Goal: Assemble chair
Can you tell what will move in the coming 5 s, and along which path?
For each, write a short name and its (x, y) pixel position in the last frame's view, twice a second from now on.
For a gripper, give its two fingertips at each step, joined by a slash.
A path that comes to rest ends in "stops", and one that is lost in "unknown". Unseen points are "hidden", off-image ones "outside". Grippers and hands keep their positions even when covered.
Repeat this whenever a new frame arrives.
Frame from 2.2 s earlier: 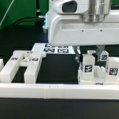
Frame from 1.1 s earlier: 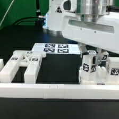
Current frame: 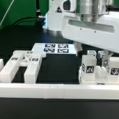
gripper: (82, 58)/(101, 64) (77, 59)/(101, 63) (75, 60)/(101, 61) (77, 62)/(98, 61) (82, 62)/(93, 62) (82, 61)/(94, 62) (83, 61)/(93, 63) (85, 61)/(91, 64) (83, 58)/(100, 65) (79, 59)/(104, 63) (79, 61)/(105, 62)

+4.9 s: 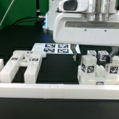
white chair leg: (89, 67) (88, 67) (88, 67) (88, 67) (88, 67) (89, 67) (88, 67) (88, 67) (88, 66) (87, 65) (87, 65)
white chair seat: (98, 76) (98, 76) (98, 76) (97, 76) (97, 76) (99, 76) (99, 76) (99, 76) (98, 75) (98, 75) (97, 74)
white chair leg: (113, 68) (112, 67) (112, 67) (112, 67) (111, 67) (113, 68) (113, 68) (113, 68) (112, 67) (112, 66) (111, 65)
gripper: (80, 61)/(105, 62) (75, 62)/(99, 61) (76, 63)/(96, 60) (74, 64)/(96, 62) (83, 64)/(92, 63) (83, 63)/(94, 64) (84, 62)/(93, 65) (85, 62)/(92, 66) (81, 61)/(101, 67) (78, 62)/(102, 65) (75, 64)/(99, 64)

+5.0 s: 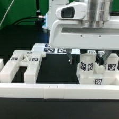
gripper: (75, 64)/(99, 64) (76, 63)/(98, 61) (77, 65)/(95, 61) (82, 64)/(90, 62) (82, 63)/(92, 63) (83, 63)/(92, 65) (82, 62)/(93, 66) (74, 61)/(98, 66) (73, 62)/(97, 64) (76, 62)/(97, 60) (78, 62)/(92, 59)

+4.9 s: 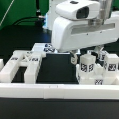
white chair leg: (87, 66) (88, 66) (87, 66) (84, 66) (82, 66) (82, 67) (82, 68) stops
white chair seat: (97, 75) (97, 75) (97, 76) (95, 76) (93, 76) (94, 77) stops
white chair leg: (111, 66) (112, 67) (111, 68) (109, 69) (108, 71) stops
gripper: (75, 62)/(93, 58) (83, 62)/(91, 60) (82, 61)/(92, 61) (81, 61)/(91, 63) (76, 59)/(90, 63) (73, 51)/(95, 56) (72, 48)/(95, 53) (67, 51)/(89, 53) (68, 56)/(90, 58) (70, 62)/(93, 64) (67, 64)/(90, 65)

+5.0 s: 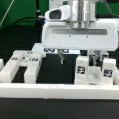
white chair leg: (82, 68) (82, 68) (82, 68) (81, 68) (80, 67) (79, 65) (76, 59) (72, 54) (70, 54) (66, 58) (65, 62)
white chair seat: (94, 78) (94, 78) (94, 78) (93, 77) (91, 77) (90, 74) (87, 69) (84, 62) (83, 56) (79, 51) (77, 49)
white chair leg: (108, 71) (108, 71) (108, 71) (107, 70) (106, 70) (105, 67) (102, 61) (99, 55) (97, 54) (92, 59) (88, 63)
gripper: (67, 64)/(90, 65) (66, 66)/(89, 68) (66, 72)/(88, 73) (64, 76)/(85, 78) (72, 77)/(76, 77) (73, 75)/(74, 75) (66, 61)/(67, 61) (68, 59)/(69, 59) (66, 52)/(67, 52) (62, 50)/(63, 50) (60, 51)/(61, 51)

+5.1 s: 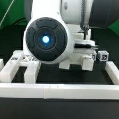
white chair leg: (65, 62) (60, 63) stops
white chair seat: (76, 49) (75, 53) stops
white chair leg: (88, 63) (78, 69) stops
gripper: (61, 49)/(62, 49) (55, 50)/(65, 50) (47, 48)/(66, 49) (42, 48)/(63, 49) (37, 53)/(59, 53) (26, 59)/(49, 58) (22, 61)/(44, 62) (23, 67)/(44, 67) (24, 72)/(45, 72) (21, 74)/(42, 75) (19, 74)/(40, 75)

